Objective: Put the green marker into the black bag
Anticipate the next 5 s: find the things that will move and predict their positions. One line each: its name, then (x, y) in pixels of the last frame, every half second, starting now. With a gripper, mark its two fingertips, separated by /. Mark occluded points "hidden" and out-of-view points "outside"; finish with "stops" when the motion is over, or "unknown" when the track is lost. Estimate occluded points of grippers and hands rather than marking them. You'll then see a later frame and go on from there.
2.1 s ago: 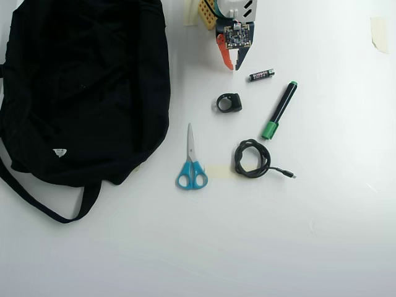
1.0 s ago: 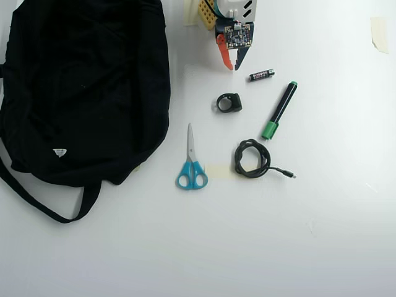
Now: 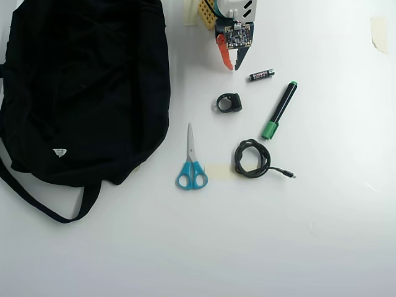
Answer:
gripper: (236, 69)/(236, 69) (236, 69)/(236, 69) (237, 69)/(237, 69) (250, 66)/(250, 67) (273, 78)/(273, 78) (295, 91)/(295, 91) (308, 103)/(308, 103) (306, 93)/(306, 93) (314, 87)/(314, 87) stops

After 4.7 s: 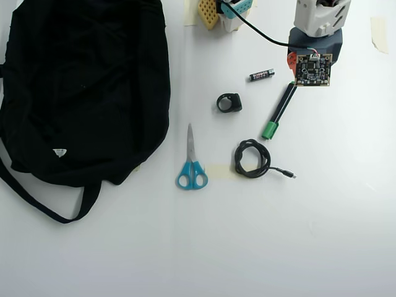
gripper: (315, 87)/(315, 87) (313, 87)/(313, 87) (298, 88)/(297, 90) (308, 87)/(302, 95) (308, 91)/(299, 105) (303, 93)/(293, 108) (307, 102)/(296, 116) (294, 105)/(283, 118) (301, 100)/(291, 114) (304, 98)/(294, 113) (301, 97)/(291, 111)

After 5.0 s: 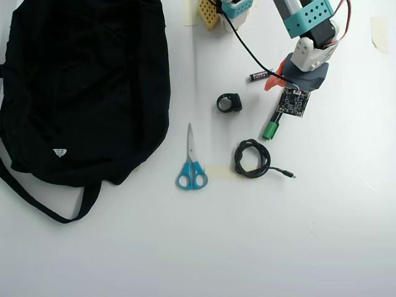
green marker: (280, 111) (280, 111) (280, 111) (280, 111) (280, 111) (281, 112) (283, 113) (285, 114) (288, 113) (291, 104) (300, 97)
gripper: (301, 97)/(291, 111) (303, 98)/(294, 113) (306, 101)/(297, 116) (302, 102)/(292, 117) (299, 104)/(290, 118) (298, 106)/(294, 112) (297, 105)/(293, 110) (297, 105)/(294, 108) (298, 105)/(296, 108) (303, 97)/(301, 100) (313, 88)/(311, 92)

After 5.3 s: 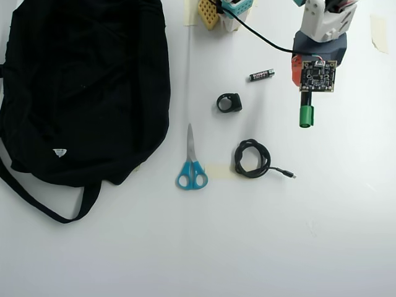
green marker: (308, 94) (257, 87) (176, 64) (106, 16) (98, 44) (100, 65) stops
gripper: (317, 87)/(315, 91) (280, 89)/(277, 92) (191, 77)/(186, 77) (107, 17)/(103, 13) (103, 55)/(99, 52) (112, 73)/(101, 68) (215, 72)/(215, 72) (238, 64)/(238, 64) (242, 66)/(241, 66) (238, 69)/(238, 69) (236, 69)/(236, 69)

